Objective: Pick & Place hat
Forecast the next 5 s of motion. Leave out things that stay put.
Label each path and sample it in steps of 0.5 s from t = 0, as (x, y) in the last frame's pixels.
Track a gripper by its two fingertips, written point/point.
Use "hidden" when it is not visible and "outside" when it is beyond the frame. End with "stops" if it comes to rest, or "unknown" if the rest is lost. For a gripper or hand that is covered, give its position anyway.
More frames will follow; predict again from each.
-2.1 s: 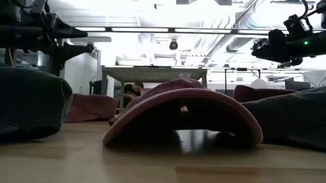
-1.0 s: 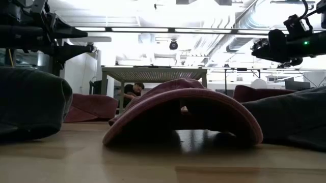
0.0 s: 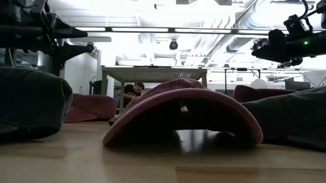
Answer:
robot's right gripper: (252, 54)/(256, 56) (252, 56)/(256, 53) (248, 51)/(250, 51) (253, 59)/(258, 60) (256, 68)/(261, 69) (251, 87)/(259, 87) (241, 97)/(254, 94) (242, 105)/(252, 102) (246, 104)/(248, 103) (249, 96)/(249, 96) (249, 67)/(249, 67)

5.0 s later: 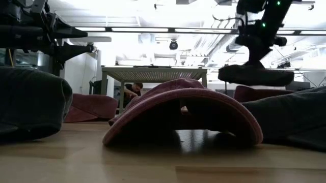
dark gray baseball cap: (256, 75) (236, 59) (209, 53) (182, 47) (176, 56) (176, 62) (170, 54) (173, 57) (175, 59) (175, 61) (177, 62)
robot's right gripper: (249, 66)/(249, 66) (231, 49)/(231, 49) (201, 45)/(201, 45) (188, 37)/(188, 37) (181, 48)/(181, 48) (180, 54)/(180, 54) (176, 45)/(176, 45) (179, 48)/(179, 48) (176, 55)/(176, 55) stops

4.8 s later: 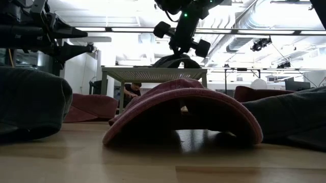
robot's right gripper: (177, 55)/(177, 55) (171, 56)/(178, 57) (171, 42)/(178, 41) (190, 41)/(189, 35) (193, 59)/(191, 51) (191, 58)/(190, 51) (190, 58)/(190, 55) (190, 52)/(190, 52) (192, 48)/(192, 48) (193, 44)/(193, 44) (188, 55)/(189, 53)

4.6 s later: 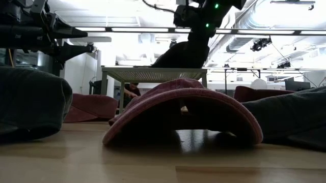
robot's right gripper: (192, 46)/(192, 46) (187, 57)/(188, 54) (183, 60)/(185, 53) (196, 40)/(198, 33) (223, 52)/(226, 49) (253, 58)/(251, 57) (270, 86)/(268, 85) (265, 90)/(264, 87) (258, 96)/(257, 94) (255, 104)/(254, 100) (255, 102)/(255, 102)

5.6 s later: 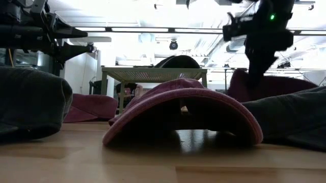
maroon baseball cap: (270, 94) (246, 55) (206, 22) (171, 12) (156, 7) (151, 6) (147, 7) (148, 11) (151, 16) (151, 17) (150, 18)
robot's left gripper: (88, 50)/(86, 37) (88, 50)/(86, 37) (88, 50)/(86, 37) (88, 49)/(86, 37) (88, 50)/(86, 37) (88, 43)/(82, 30) (88, 14)/(83, 6) (112, 10)/outside (128, 7)/outside (129, 3)/outside (129, 2)/(129, 1)
robot's right gripper: (249, 85)/(249, 85) (237, 32)/(237, 32) outside outside outside outside outside outside outside stops

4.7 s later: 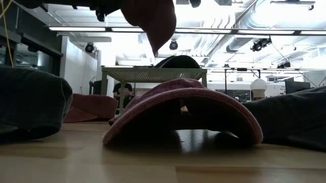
maroon baseball cap: (150, 17) (150, 19) (134, 28) (136, 38) (133, 46) (138, 48) (146, 48) (150, 36) (144, 30) (139, 41) (139, 48)
robot's left gripper: (129, 2)/outside (129, 5)/(129, 5) (122, 8)/(122, 8) (132, 19)/(132, 19) (128, 33)/(128, 32) (131, 45)/(131, 45) (144, 37)/(144, 37) (139, 17)/(140, 16) (138, 11)/(138, 11) (133, 22)/(133, 22) (133, 34)/(133, 34)
robot's right gripper: outside outside outside (176, 2)/(180, 6) (180, 1)/(184, 5) (180, 2)/(184, 6) (181, 6)/(185, 10) (181, 10)/(185, 13) (176, 20)/(180, 23) stops

